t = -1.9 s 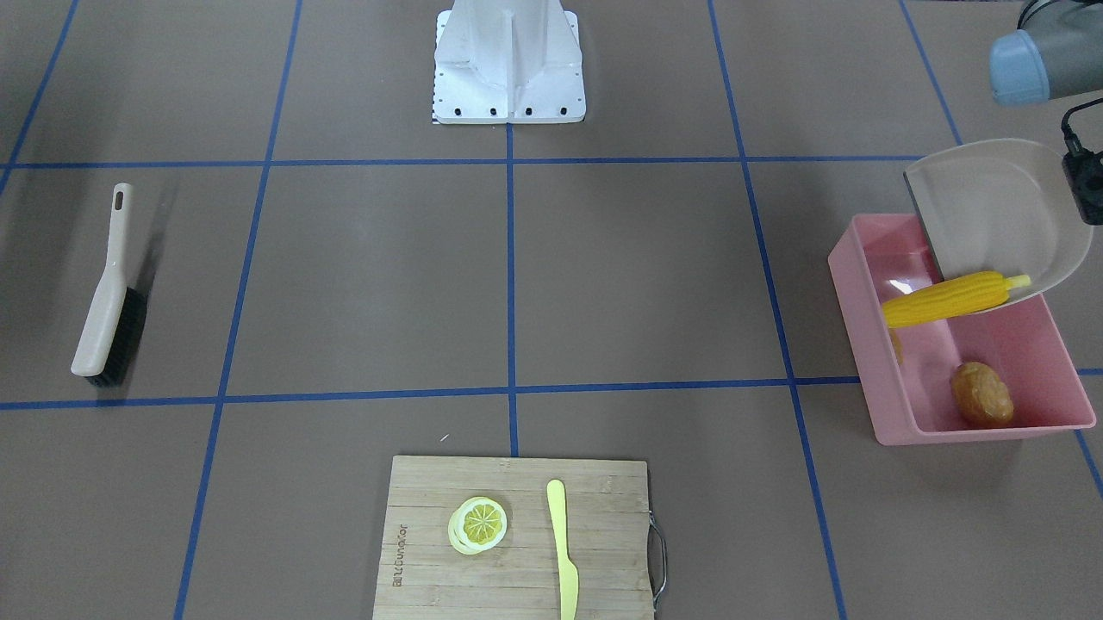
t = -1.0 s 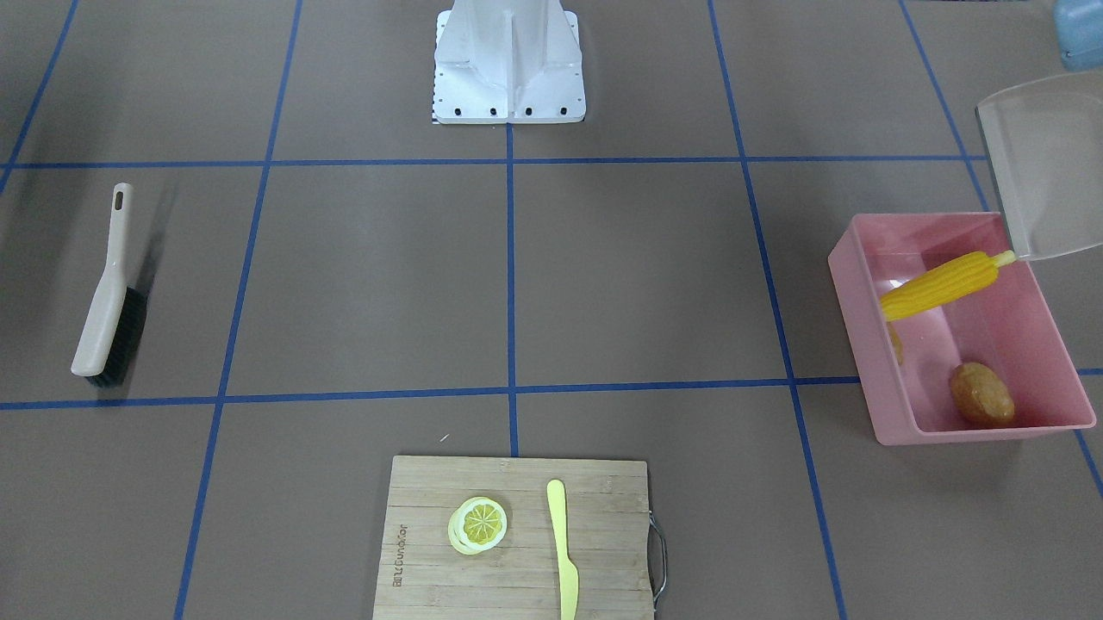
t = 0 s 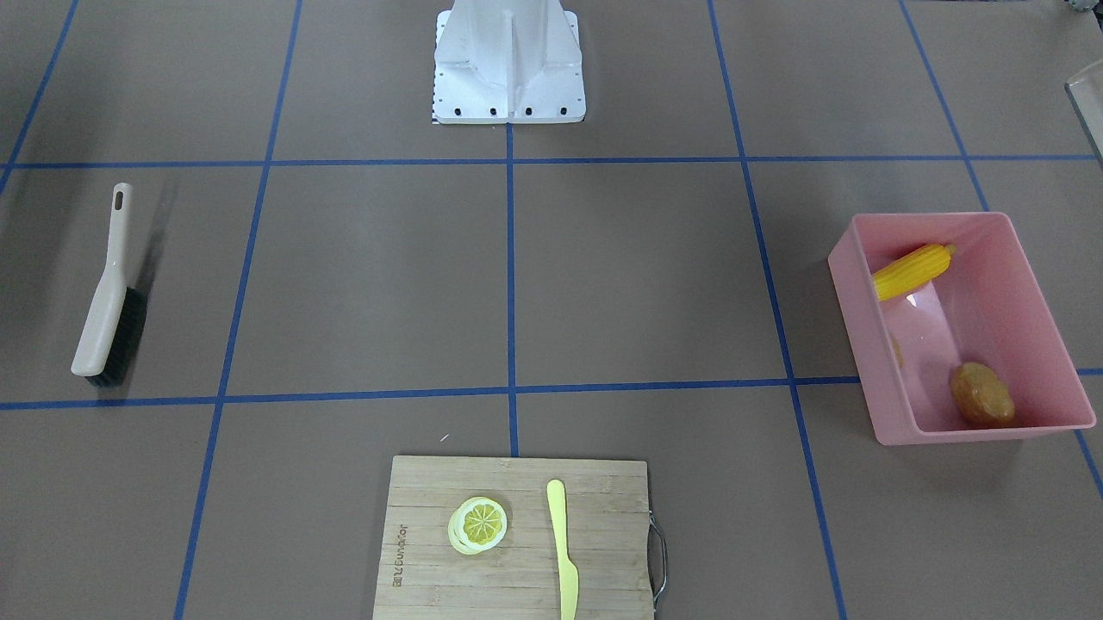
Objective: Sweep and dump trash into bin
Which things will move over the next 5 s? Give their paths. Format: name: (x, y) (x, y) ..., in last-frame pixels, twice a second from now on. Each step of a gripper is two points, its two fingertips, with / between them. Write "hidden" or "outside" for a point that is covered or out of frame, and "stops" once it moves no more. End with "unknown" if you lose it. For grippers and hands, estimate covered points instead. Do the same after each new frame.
white dustpan: (1096, 103) hidden hidden hidden hidden (1089, 193) (1020, 197) (888, 204) (762, 210) (735, 217) (708, 223)
robot's left gripper: outside outside outside outside outside outside outside/(1098, 112) (976, 163)/(951, 150) (849, 182)/(834, 166) (791, 200)/(784, 183) (779, 231)/(777, 214)

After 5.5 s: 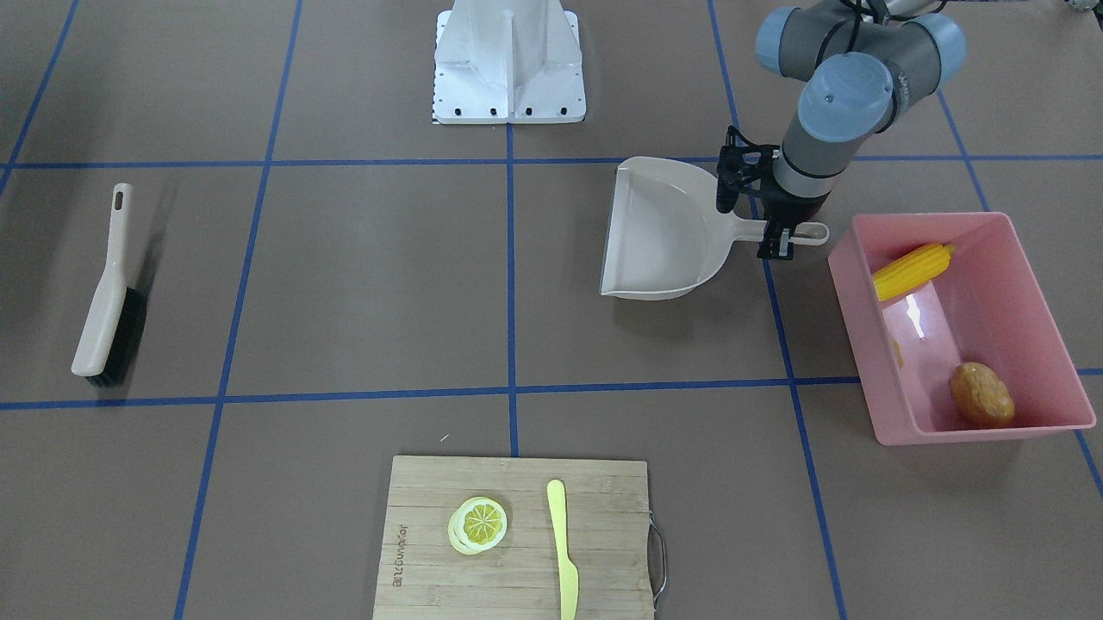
robot's left gripper: (764, 259)/(765, 241) (761, 268)/(762, 250) (764, 275)/(765, 238) (782, 278)/(782, 225) (850, 274)/(837, 217) (981, 278)/(939, 216) outside/(1092, 216) outside outside outside outside

